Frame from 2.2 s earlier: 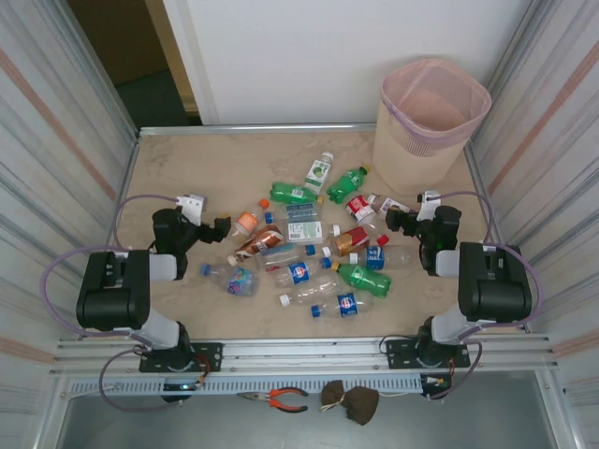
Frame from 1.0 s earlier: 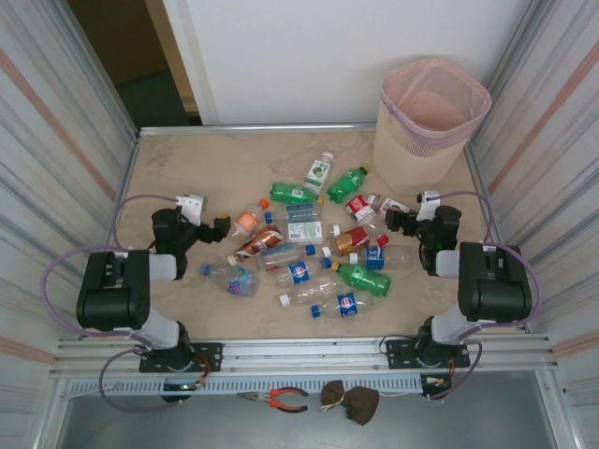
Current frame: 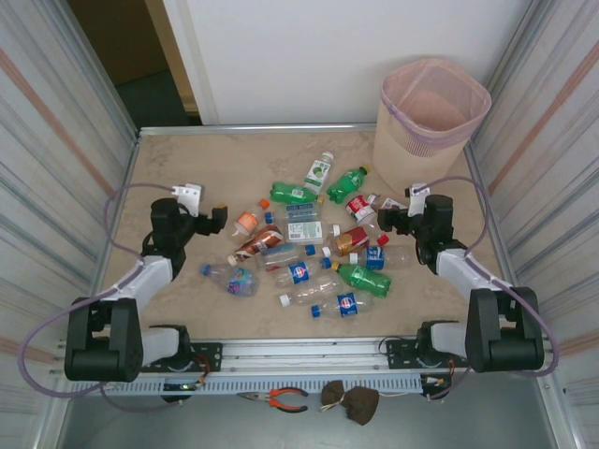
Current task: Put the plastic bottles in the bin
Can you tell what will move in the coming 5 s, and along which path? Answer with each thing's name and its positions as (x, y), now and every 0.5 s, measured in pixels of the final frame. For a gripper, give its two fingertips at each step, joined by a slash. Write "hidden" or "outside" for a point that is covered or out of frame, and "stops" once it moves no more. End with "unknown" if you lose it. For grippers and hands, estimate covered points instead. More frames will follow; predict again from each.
clear bottle with red cap: (367, 218) (367, 218) (367, 218) (367, 218) (368, 218) (368, 217) (369, 208) (377, 174) (397, 119) (426, 81) (425, 82)
robot's left gripper: (190, 198)/(222, 204) (190, 188)/(221, 188) (190, 204)/(221, 207) stops
robot's right gripper: (384, 211)/(413, 208) (368, 213)/(392, 209) (348, 207)/(370, 200) (346, 206)/(366, 196) (344, 211)/(362, 199) (345, 215)/(361, 205) (347, 209)/(362, 198) (350, 173)/(368, 163) (386, 94)/(406, 92) (425, 47)/(445, 48) (416, 53)/(434, 52)

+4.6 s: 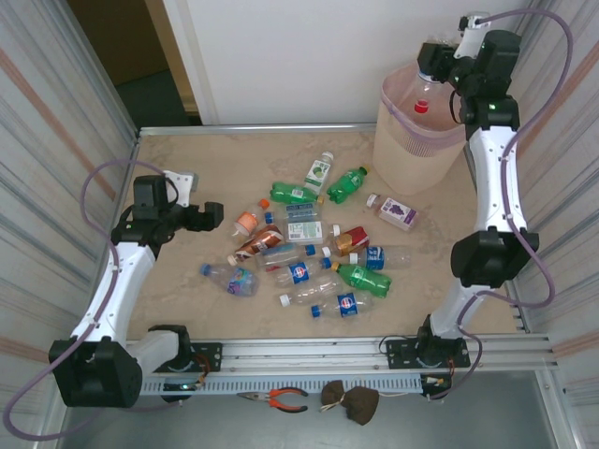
bottle with orange cap and label: (249, 220) (249, 220) (249, 220) (249, 220) (249, 220) (249, 220) (249, 220) (249, 220) (246, 218) (241, 212) (239, 199)
cream bin with pink liner: (429, 125) (429, 125) (429, 130) (430, 138) stops
robot's left gripper: (187, 204)/(219, 208) (190, 205)/(223, 209) (199, 210)/(232, 218) (197, 211)/(229, 220) (197, 212)/(229, 221) (202, 216)/(232, 224) (212, 220)/(238, 228) (230, 215)/(252, 225) (231, 221)/(251, 230) (223, 223)/(244, 228) (226, 227)/(246, 232)
robot's right gripper: (426, 46)/(445, 47) (413, 60)/(431, 59) (402, 109)/(417, 108) (392, 138)/(407, 137) (386, 144)/(408, 144) (392, 129)/(417, 128) (405, 107)/(433, 106) (403, 117)/(432, 117) (404, 133)/(434, 132) (398, 138)/(427, 137) (394, 139)/(422, 138)

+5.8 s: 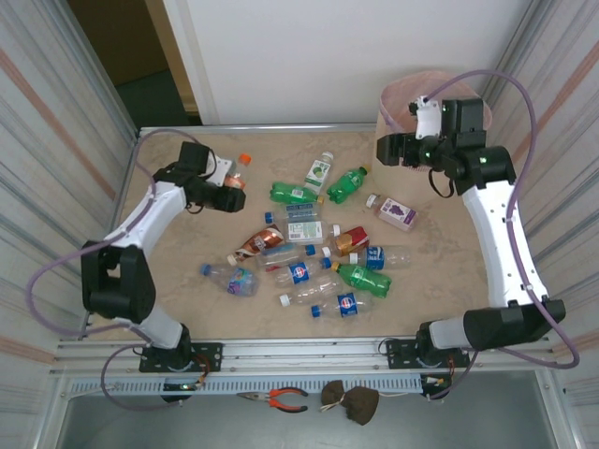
bottle with orange cap and label: (235, 180) (264, 172) (290, 169) (308, 179) (330, 162) (353, 127) (377, 92) (421, 78) (426, 102) hidden hidden
robot's left gripper: (224, 197)/(242, 201) (252, 164)/(265, 175) (303, 172)/(306, 197) (326, 182)/(325, 210) (325, 182)/(325, 212) (300, 175)/(308, 212) (272, 190)/(290, 218) (265, 204)/(285, 226) (263, 210)/(284, 229) stops
robot's right gripper: (380, 147)/(408, 144) (354, 150)/(377, 141) (321, 182)/(325, 148) (309, 204)/(307, 169) (306, 200)/(304, 176) (306, 183)/(308, 162) (364, 102)/(378, 93) (421, 82)/(436, 81) (419, 110)/(432, 110) (407, 152)/(421, 151) (405, 158)/(425, 156)

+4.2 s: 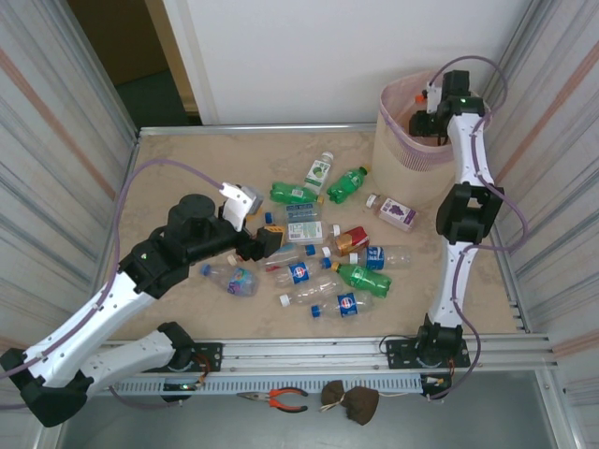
robot's left gripper: (262, 211)/(284, 229) (261, 213)/(283, 231) (257, 214)/(280, 230) (246, 220)/(271, 229) (213, 244)/(239, 238) (195, 280)/(217, 261) (196, 288)/(207, 266) (203, 281)/(211, 261) (206, 278)/(212, 261) (206, 277)/(211, 264) (205, 268)/(209, 258)
robot's right gripper: (415, 129)/(428, 129) (407, 157)/(422, 155) (403, 158)/(426, 155) (409, 130)/(434, 126) (409, 110)/(438, 104) (397, 127)/(426, 119) (395, 139)/(424, 130) (397, 145)/(427, 136) (397, 148)/(427, 139) stops

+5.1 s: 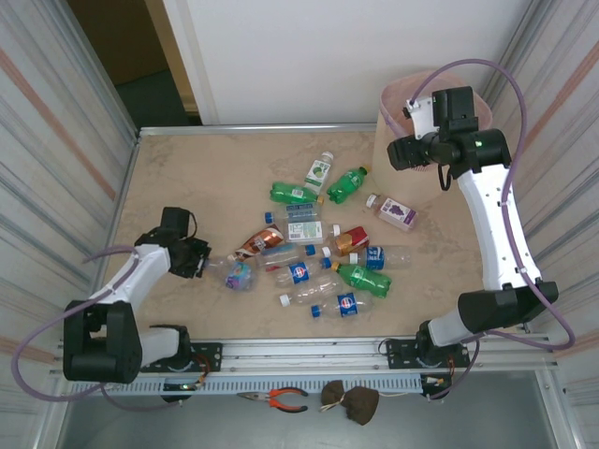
blue-capped bottle with colourful label: (230, 273) (227, 252) (236, 216) (257, 208) (273, 201) (273, 199) (272, 198) (304, 171) (344, 138) (379, 122) (412, 116)
robot's left gripper: (204, 266)/(208, 256) (201, 232)/(205, 224) (215, 187)/(221, 183) (248, 171)/(256, 169) (259, 168)/(267, 166) (257, 165)/(265, 163) (255, 164)/(262, 162) (246, 164)/(261, 161) (234, 166)/(253, 163) (231, 169)/(251, 166) (232, 174)/(253, 171)
robot's right gripper: (396, 153)/(426, 143) (373, 161)/(399, 151) (323, 179)/(339, 162) (276, 202)/(291, 180) (266, 213)/(282, 194) (268, 217)/(282, 200) (269, 215)/(279, 203) (270, 212)/(280, 201) (317, 169)/(329, 162) (397, 110)/(413, 107) (427, 106)/(445, 102)

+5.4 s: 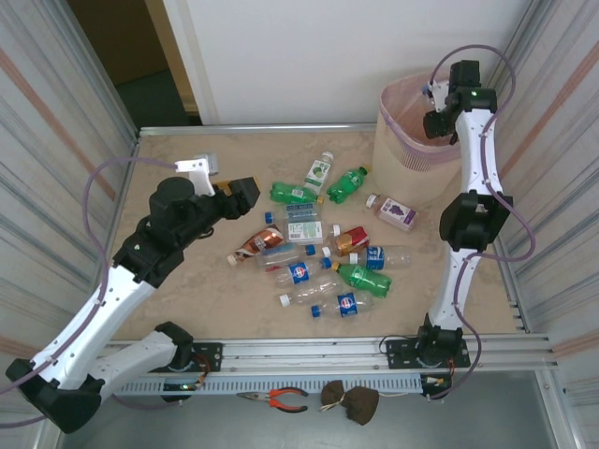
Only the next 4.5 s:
blue-capped bottle with colourful label: (438, 111) (437, 132) (433, 141) (433, 141) hidden hidden hidden hidden hidden hidden
robot's left gripper: (235, 182)/(256, 179) (237, 184)/(258, 181) (237, 187)/(259, 183) (237, 192)/(259, 188) (235, 198)/(259, 195) (235, 206)/(260, 207) (241, 218)/(264, 223) (230, 243)/(247, 255) (222, 252)/(234, 265) (232, 259)/(238, 268)
robot's right gripper: (434, 130)/(450, 125) (433, 156)/(448, 151) (426, 166)/(447, 159) (422, 164)/(449, 156) (427, 140)/(460, 128) (434, 120)/(469, 110) (425, 128)/(449, 127) (419, 141)/(442, 141) stops

